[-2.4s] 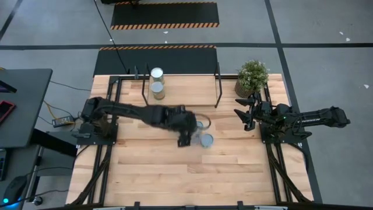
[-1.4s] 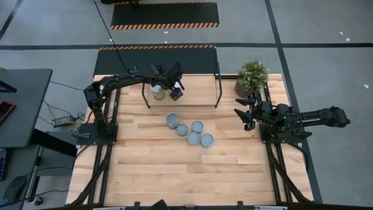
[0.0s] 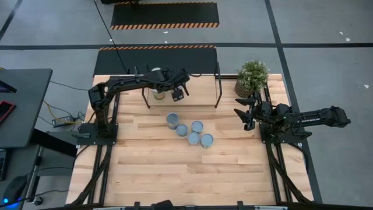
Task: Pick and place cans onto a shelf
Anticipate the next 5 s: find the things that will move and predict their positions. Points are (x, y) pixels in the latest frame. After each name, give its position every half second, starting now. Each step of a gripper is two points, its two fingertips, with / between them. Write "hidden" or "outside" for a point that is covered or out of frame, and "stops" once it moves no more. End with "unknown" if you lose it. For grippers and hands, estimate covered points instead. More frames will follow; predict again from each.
robot's left gripper: (173, 76)/(179, 89) (176, 74)/(182, 87) (176, 68)/(182, 81) (172, 67)/(179, 79) (181, 74)/(184, 88) (173, 69)/(177, 82) (172, 69)/(178, 82) (180, 80)/(183, 94) (169, 106)/(169, 121) (167, 105)/(165, 120) (169, 107)/(163, 120)

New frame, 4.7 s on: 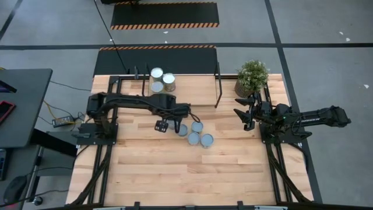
robot's left gripper: (169, 107)/(165, 121) (171, 107)/(164, 120) (175, 112)/(168, 124) (175, 114)/(169, 127) (175, 114)/(170, 127) (174, 113)/(171, 125) (174, 97)/(178, 108) (168, 93)/(173, 103) stops

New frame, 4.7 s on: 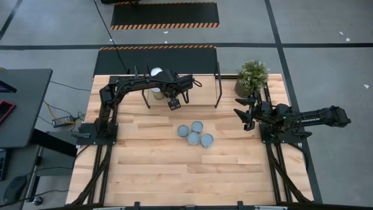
robot's right gripper: (234, 109)/(235, 99) (234, 109)/(235, 99) (234, 109)/(235, 99) (234, 109)/(235, 99) (234, 109)/(235, 99) (234, 109)/(235, 99) (228, 111)/(229, 102) (209, 119)/(209, 109) (204, 121)/(204, 111) (206, 119)/(206, 108) (206, 119)/(206, 108)

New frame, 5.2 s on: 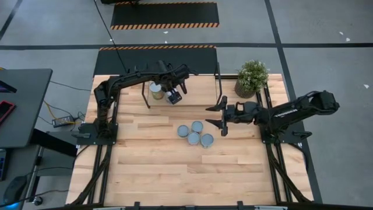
robot's right gripper: (205, 120)/(205, 110) (193, 122)/(194, 112) stops

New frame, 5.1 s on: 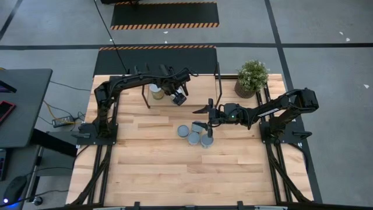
robot's left gripper: (169, 91)/(178, 100) (170, 90)/(178, 101) (171, 90)/(179, 102) (177, 90)/(183, 104) (175, 94)/(180, 108) (177, 91)/(180, 106) (180, 87)/(185, 101) (182, 81)/(184, 96) (176, 82)/(177, 97) (182, 84)/(182, 98) (186, 80)/(188, 94)
robot's right gripper: (192, 122)/(193, 113) (192, 123)/(193, 113) (192, 123)/(193, 113) (192, 122)/(193, 112) (192, 122)/(193, 112) (193, 123)/(193, 114) (202, 118)/(203, 108) (211, 119)/(211, 109) stops

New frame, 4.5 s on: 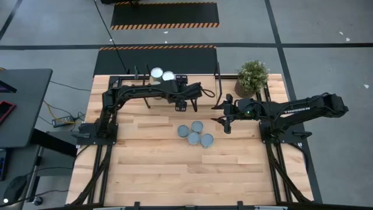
robot's left gripper: (182, 84)/(182, 98) (186, 80)/(188, 94) (180, 81)/(181, 94) (176, 80)/(177, 94) (179, 85)/(181, 98) (172, 94)/(174, 105) (163, 103)/(165, 114) (166, 113)/(169, 124) (164, 115)/(167, 126) (155, 113)/(159, 124) (155, 114)/(159, 124)
robot's right gripper: (210, 119)/(211, 109) (210, 119)/(211, 109) (210, 119)/(211, 109) (210, 119)/(211, 109) (210, 119)/(211, 109) (205, 126)/(205, 116) (200, 126)/(200, 116) (190, 132)/(190, 121) (185, 130)/(187, 119) (186, 140)/(185, 126) (189, 151)/(186, 137)

